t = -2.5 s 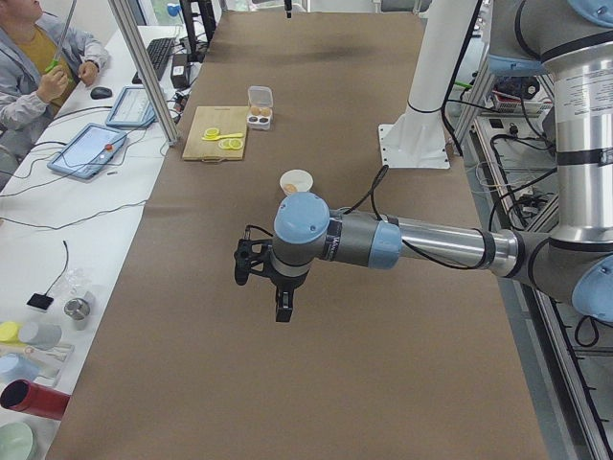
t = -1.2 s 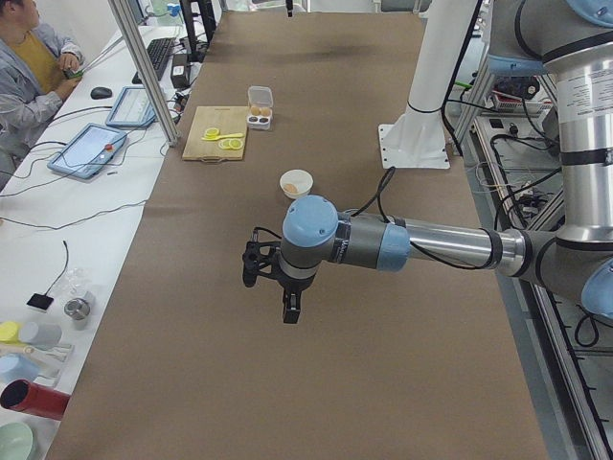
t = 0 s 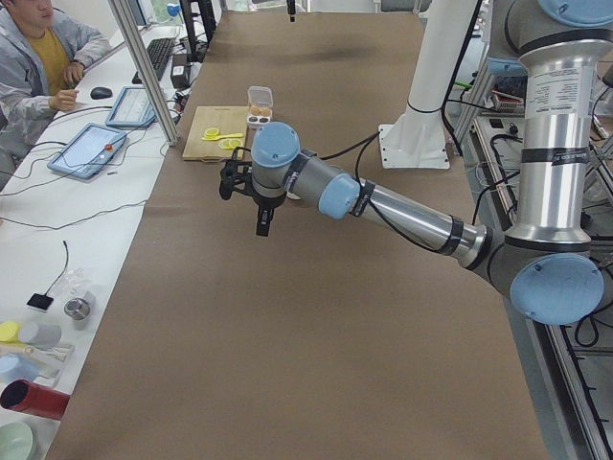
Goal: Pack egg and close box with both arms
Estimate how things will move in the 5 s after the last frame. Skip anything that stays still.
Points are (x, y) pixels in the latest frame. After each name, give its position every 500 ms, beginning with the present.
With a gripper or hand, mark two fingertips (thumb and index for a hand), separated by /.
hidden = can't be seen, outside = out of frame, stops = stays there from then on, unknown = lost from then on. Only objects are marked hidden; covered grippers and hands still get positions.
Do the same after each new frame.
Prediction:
hand on the left: (75, 92)/(80, 91) (78, 94)/(84, 95) (81, 96)/(88, 99) stops
robot's left gripper: (263, 233)/(269, 201) (267, 182)/(279, 160) (287, 178)/(300, 164) (289, 183)/(301, 172) (290, 186)/(302, 175) (287, 189)/(298, 178) (287, 189)/(298, 178) (290, 189)/(300, 179) (291, 190)/(300, 181) (292, 191)/(301, 182) (293, 186)/(300, 179)
robot's right gripper: (292, 24)/(291, 16) (293, 33)/(290, 26) (293, 36)/(289, 29) stops

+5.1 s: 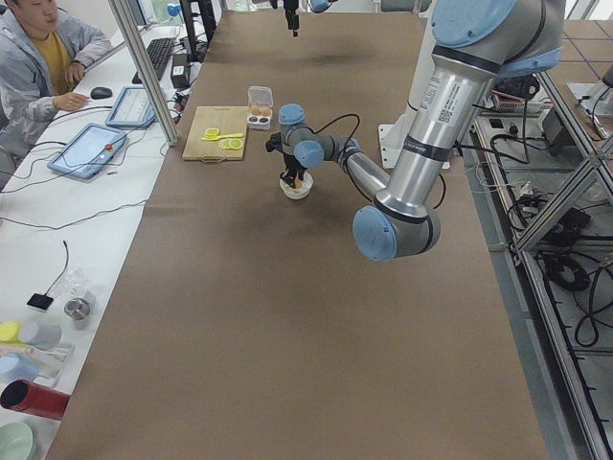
brown egg: (297, 183) (288, 161) (272, 138) (255, 114) (257, 106) (258, 109) (260, 113) (262, 117) (263, 118) hidden hidden
robot's left gripper: (292, 184)/(300, 178) (281, 161)/(289, 154) (261, 145)/(269, 139) (254, 121)/(261, 116) (257, 112)/(264, 107) (256, 111)/(263, 107) (256, 116)/(263, 111) (256, 117)/(263, 112) (256, 117)/(267, 109) (250, 114)/(265, 103) (236, 118)/(248, 104)

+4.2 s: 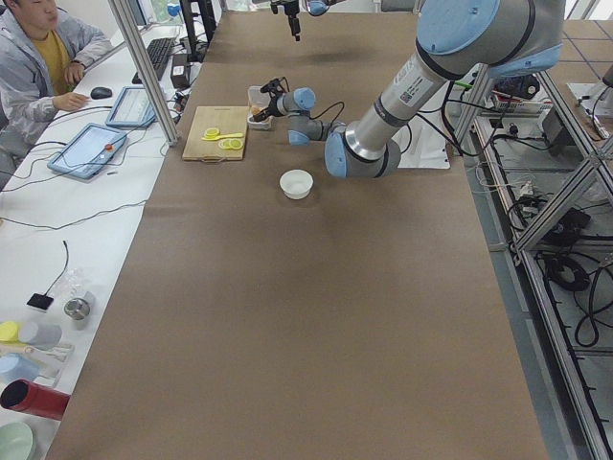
hand on the left: (81, 96)/(89, 99) (81, 96)/(89, 99) (81, 96)/(89, 99) (81, 96)/(89, 99) (81, 96)/(89, 99) (81, 96)/(89, 99) (81, 96)/(89, 99) (81, 95)/(88, 98) (76, 91)/(83, 94) (72, 86)/(78, 90) (67, 80)/(75, 82)
robot's left gripper: (255, 117)/(269, 108) (242, 111)/(255, 99) (231, 130)/(243, 114) (227, 164)/(234, 140) (220, 212)/(227, 184) (228, 239)/(236, 210) (236, 254)/(244, 224) (238, 256)/(246, 226) (239, 264)/(247, 234) (245, 285)/(253, 253) (269, 309)/(274, 276)
robot's right gripper: (298, 43)/(294, 38) (297, 43)/(293, 38) (287, 44)/(285, 38) (273, 53)/(273, 47) (268, 79)/(269, 71) (266, 95)/(266, 94) (258, 103)/(258, 103) (252, 96)/(252, 96) (257, 54)/(257, 53) (273, 34)/(274, 29) (286, 25)/(286, 17)

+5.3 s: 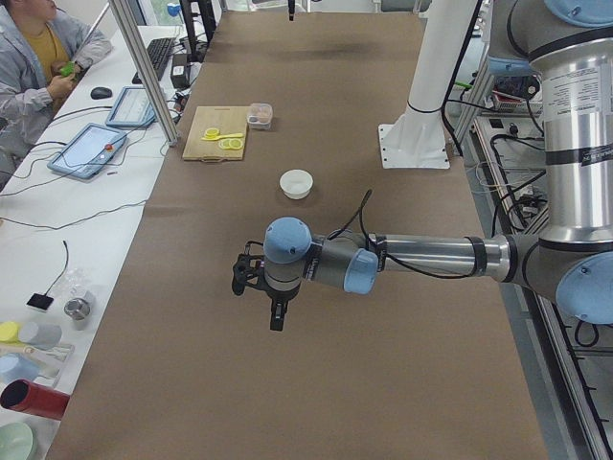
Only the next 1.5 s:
green-handled reacher stick: (89, 34) (68, 35) (47, 36) (32, 36)
hand on the left: (65, 76)/(74, 75) (57, 77)/(65, 75) (48, 78)/(56, 76) (42, 79)/(50, 77)

